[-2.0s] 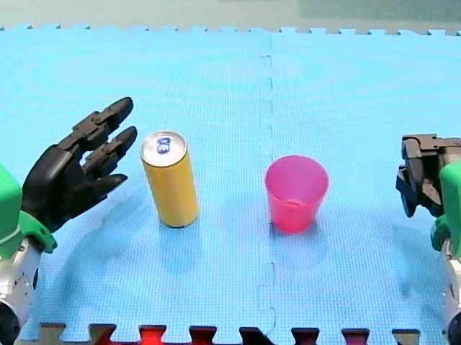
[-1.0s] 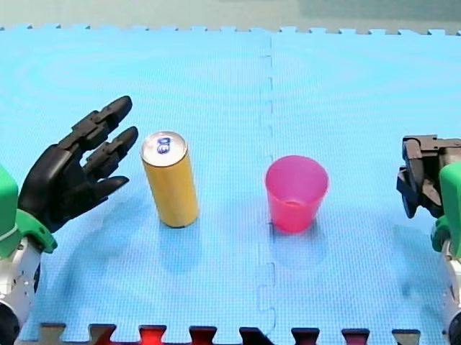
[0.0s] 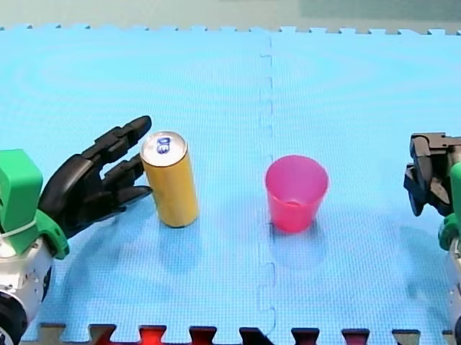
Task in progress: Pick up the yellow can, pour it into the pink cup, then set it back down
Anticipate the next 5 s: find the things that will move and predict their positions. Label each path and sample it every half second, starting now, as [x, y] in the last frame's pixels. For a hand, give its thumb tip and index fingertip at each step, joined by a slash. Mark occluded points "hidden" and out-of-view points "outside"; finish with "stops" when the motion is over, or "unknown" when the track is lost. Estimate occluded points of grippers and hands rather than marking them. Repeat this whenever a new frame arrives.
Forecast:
yellow can: [171, 180] [173, 180] [179, 180] [184, 180] [184, 180] [184, 180] [183, 179] [181, 172] [176, 157] [185, 123] [203, 104]
left robot hand: [151, 190]/[148, 118] [164, 196]/[164, 126] [175, 200]/[180, 130] [183, 201]/[192, 132] [186, 189]/[186, 121] [193, 188]/[189, 122] [203, 192]/[193, 132] [202, 184]/[183, 140] [197, 169]/[174, 132] [207, 150]/[191, 93] [222, 142]/[218, 72]
right robot hand: [417, 215]/[428, 188] [420, 215]/[432, 189] [421, 216]/[433, 189] [422, 219]/[434, 191] [423, 219]/[435, 192] [423, 220]/[434, 193] [421, 219]/[432, 193] [420, 219]/[431, 192] [417, 218]/[427, 191] [412, 220]/[422, 194] [407, 220]/[417, 196]

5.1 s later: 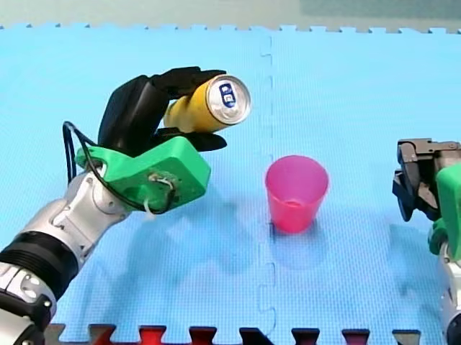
yellow can: [207, 105] [229, 114] [237, 118] [246, 111] [251, 109] [254, 107] [257, 108] [255, 107] stops
left robot hand: [225, 143]/[224, 73] [241, 149]/[248, 79] [242, 151]/[258, 83] [245, 144]/[269, 78] [248, 142]/[274, 75] [251, 141]/[279, 75] [250, 139]/[283, 77] [248, 139]/[283, 79] [247, 139]/[282, 81] [247, 138]/[280, 83] [246, 137]/[279, 84]
right robot hand: [406, 220]/[416, 196] [398, 219]/[408, 194] [394, 219]/[403, 194] [393, 216]/[401, 191] [394, 213]/[402, 189] [395, 213]/[400, 190] [395, 213]/[400, 189] [396, 212]/[401, 189] stops

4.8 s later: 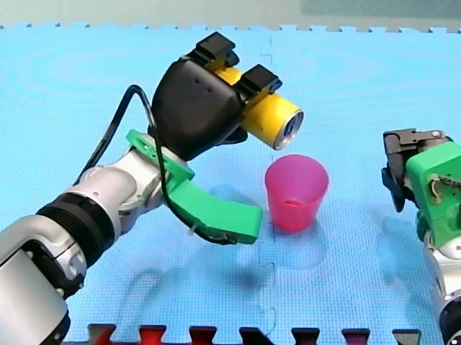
yellow can: [254, 106] [253, 104] [242, 100] [218, 92] [186, 103] [176, 122] [160, 134] [156, 136] [158, 155] [173, 173] [175, 175]
left robot hand: [246, 137]/[279, 85] [246, 136]/[279, 83] [243, 133]/[265, 73] [236, 126]/[233, 50] [210, 136]/[189, 72] [200, 142]/[170, 94] [184, 152]/[149, 108] [179, 153]/[146, 110] [181, 173]/[155, 127] [194, 188]/[167, 145] [194, 186]/[167, 149]
right robot hand: [399, 211]/[404, 188] [399, 211]/[405, 188] [398, 213]/[405, 189] [396, 214]/[404, 190] [399, 214]/[408, 189] [404, 214]/[413, 189] [406, 214]/[415, 189] [406, 216]/[416, 190] [410, 217]/[419, 192] [415, 218]/[425, 193] [419, 220]/[429, 195]

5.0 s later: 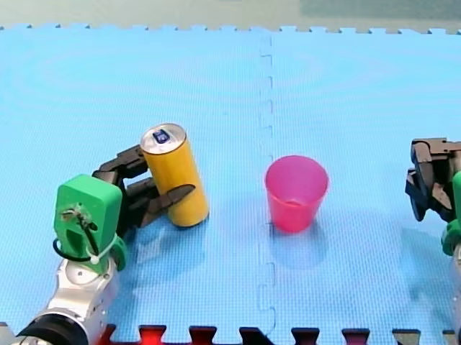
yellow can: [175, 175] [178, 177] [184, 178] [182, 179] [179, 180] [178, 179] [176, 174] stops
left robot hand: [194, 186]/[167, 149] [200, 195]/[175, 149] [206, 204]/[189, 148] [201, 202]/[180, 151] [196, 200]/[171, 155] [195, 199]/[169, 154] [192, 195]/[166, 149] [190, 197]/[152, 134] [174, 186]/[136, 129] [129, 178]/[115, 129] [107, 183]/[97, 132]

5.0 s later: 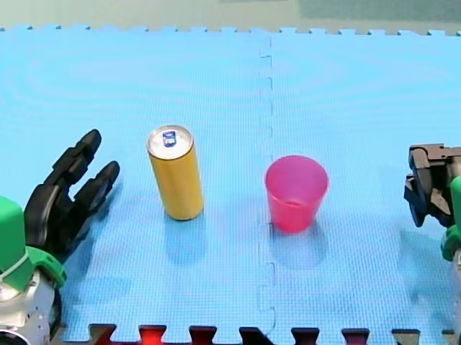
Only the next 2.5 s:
left robot hand: [107, 183]/[97, 132] [102, 180]/[99, 129] [105, 183]/[107, 127] [110, 179]/[111, 121] [101, 169]/[104, 104] [79, 153]/[91, 83]

